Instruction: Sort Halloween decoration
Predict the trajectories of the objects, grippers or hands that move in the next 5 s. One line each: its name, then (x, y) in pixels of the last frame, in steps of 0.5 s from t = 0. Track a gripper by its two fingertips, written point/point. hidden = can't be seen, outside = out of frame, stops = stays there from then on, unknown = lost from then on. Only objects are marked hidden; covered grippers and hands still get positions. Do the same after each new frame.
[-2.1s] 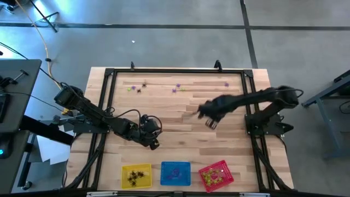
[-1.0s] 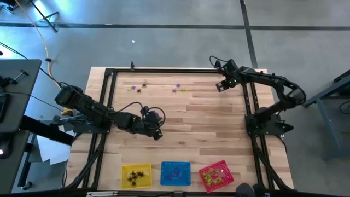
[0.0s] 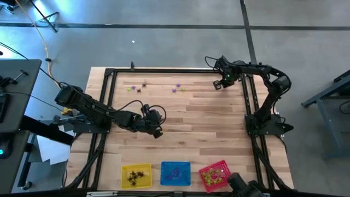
robot's right gripper: (225, 87)/(225, 87) (226, 88)/(226, 88) (224, 87)/(224, 87) (225, 88)/(225, 88) (225, 86)/(225, 86) (226, 85)/(230, 83) (224, 91)/(228, 89) (225, 91)/(225, 90) (225, 88)/(225, 88) (216, 99)/(216, 99) (198, 139)/(198, 139)

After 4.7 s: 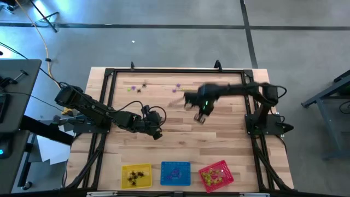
robot's left gripper: (162, 118)/(163, 121) (162, 118)/(163, 121) (162, 121)/(163, 124) (162, 123)/(163, 125) (162, 124)/(163, 126) (155, 121)/(156, 123) (151, 118)/(153, 121) stops
robot's right gripper: (207, 113)/(207, 113) (193, 157)/(193, 157) (181, 176)/(181, 176) (178, 179)/(178, 177) (177, 168)/(178, 164) (181, 121)/(183, 117) (183, 93)/(185, 90) (184, 89)/(186, 87) stops

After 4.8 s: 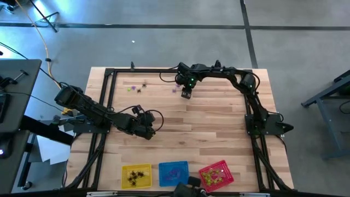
robot's right gripper: (185, 92)/(186, 88) (186, 90)/(186, 90) (183, 89)/(183, 89) (179, 89)/(181, 86) (180, 91)/(182, 87) (182, 92)/(184, 89) (183, 90)/(183, 89) (185, 92)/(185, 92) (186, 100)/(186, 100) (197, 139)/(197, 139) (217, 171)/(217, 171)

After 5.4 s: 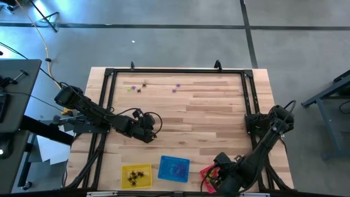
robot's left gripper: (153, 120)/(155, 122) (153, 123)/(155, 125) (153, 123)/(155, 125) (154, 123)/(155, 125) (168, 107)/(169, 109) (176, 91)/(177, 93) (175, 87)/(176, 89) (173, 88)/(174, 91) (171, 95)/(171, 96) (170, 97)/(170, 97) (172, 100)/(172, 100)
robot's right gripper: (222, 174)/(222, 174) (219, 174)/(219, 174) (217, 174)/(219, 172) (214, 172)/(218, 168) (218, 146)/(221, 143) (222, 135)/(225, 132) (224, 132)/(226, 129) stops

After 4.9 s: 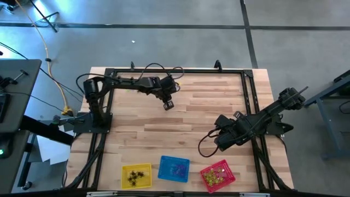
robot's left gripper: (170, 99)/(171, 99) (171, 102)/(171, 103) (169, 98)/(169, 102) (167, 99)/(168, 103) (166, 101)/(166, 102) (165, 99)/(165, 99) (163, 104)/(163, 104) (170, 97)/(170, 97) (177, 89)/(177, 89) (177, 85)/(177, 88) (175, 83)/(176, 88)

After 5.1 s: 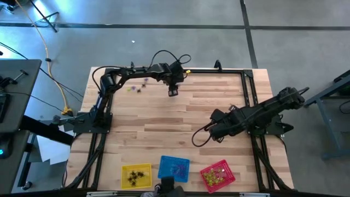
robot's right gripper: (220, 125)/(222, 122) (218, 122)/(221, 119) (218, 120)/(221, 117) (218, 120)/(220, 117) (218, 120)/(220, 117) (217, 120)/(220, 116) (217, 119)/(219, 116) (217, 119)/(219, 116) (217, 119)/(219, 115) (216, 116)/(219, 113) (216, 114)/(218, 111)

